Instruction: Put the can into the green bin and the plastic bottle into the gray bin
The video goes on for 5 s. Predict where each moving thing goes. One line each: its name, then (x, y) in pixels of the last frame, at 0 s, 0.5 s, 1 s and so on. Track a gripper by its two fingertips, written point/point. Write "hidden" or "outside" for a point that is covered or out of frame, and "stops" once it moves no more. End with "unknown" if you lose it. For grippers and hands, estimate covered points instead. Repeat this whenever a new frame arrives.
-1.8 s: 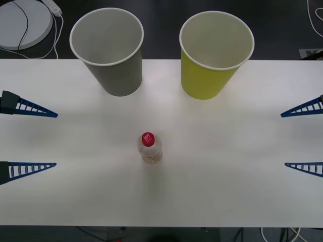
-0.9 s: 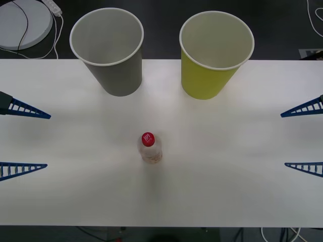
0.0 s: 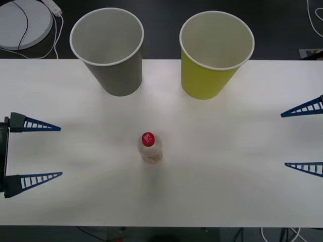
robot's left gripper: (61, 172)/(60, 131) (81, 176)/(79, 136) (99, 174)/(94, 136) (120, 170)/(113, 133) (138, 166)/(129, 131) (150, 165)/(139, 131) (156, 163)/(145, 130) (167, 160)/(154, 128) (170, 160)/(157, 129) (165, 148)/(162, 139) (165, 146)/(162, 138)

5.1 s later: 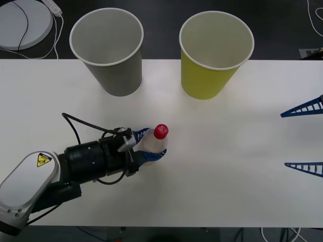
clear plastic bottle with red cap: (152, 145) (145, 140) (126, 137) (100, 125) (74, 114) (50, 104) (29, 96) (11, 86) (2, 72) (8, 54) (14, 41)
robot's left gripper: (165, 145)/(162, 138) (158, 141)/(155, 133) (139, 137)/(136, 129) (112, 123)/(109, 116) (88, 110)/(84, 104) (66, 102)/(62, 96) (44, 95)/(41, 89) (27, 87)/(24, 80) (16, 76)/(13, 69) (24, 56)/(20, 50) (29, 47)/(26, 40)

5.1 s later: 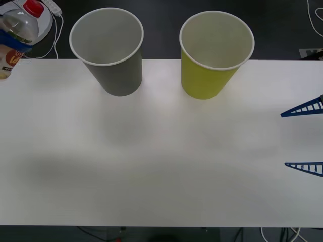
clear plastic bottle with red cap: (14, 40) (22, 29) (34, 18) (58, 12) (81, 6) (93, 0) (103, 6) (116, 28) (120, 40) (124, 52) (124, 52)
robot's left gripper: (31, 45)/(28, 39) (38, 36)/(36, 29) (55, 21)/(52, 14) (80, 13)/(77, 8) (98, 7)/(94, 2) outside outside (126, 6)/outside (128, 8)/outside (125, 8)/outside (111, 17)/outside

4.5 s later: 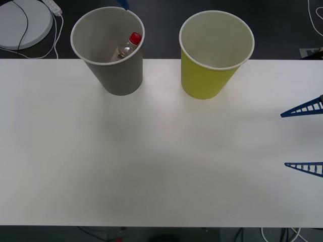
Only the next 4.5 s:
robot's left gripper: (126, 8)/outside (112, 16)/outside (90, 36)/(80, 10) (67, 60)/(63, 32) (56, 83)/(56, 52) (69, 100)/(70, 69) (80, 114)/(78, 81) (82, 129)/(80, 94) (73, 152)/(72, 112) (66, 168)/(67, 124)

